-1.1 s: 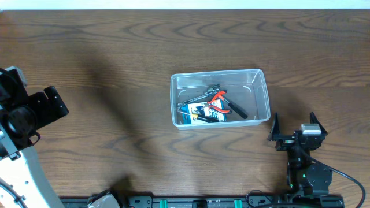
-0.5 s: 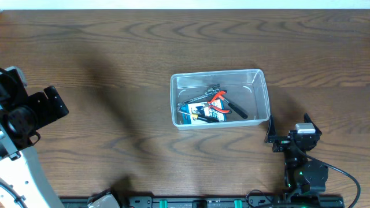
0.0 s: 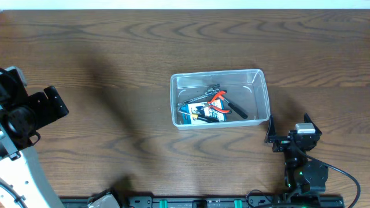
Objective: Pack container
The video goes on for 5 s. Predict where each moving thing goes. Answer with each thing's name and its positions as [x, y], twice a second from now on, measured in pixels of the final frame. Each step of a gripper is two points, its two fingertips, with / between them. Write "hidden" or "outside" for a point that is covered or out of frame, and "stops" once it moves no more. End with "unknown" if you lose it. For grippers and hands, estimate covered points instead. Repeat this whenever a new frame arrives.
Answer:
robot's left gripper: [21, 108]/[60, 93] [21, 108]/[60, 93] [21, 108]/[60, 93] [72, 118]/[112, 119] [64, 104]/[108, 107] [81, 103]/[125, 111] [94, 105]/[133, 113] [100, 105]/[136, 112] [86, 109]/[121, 108] [92, 116]/[124, 113] [95, 116]/[126, 113]

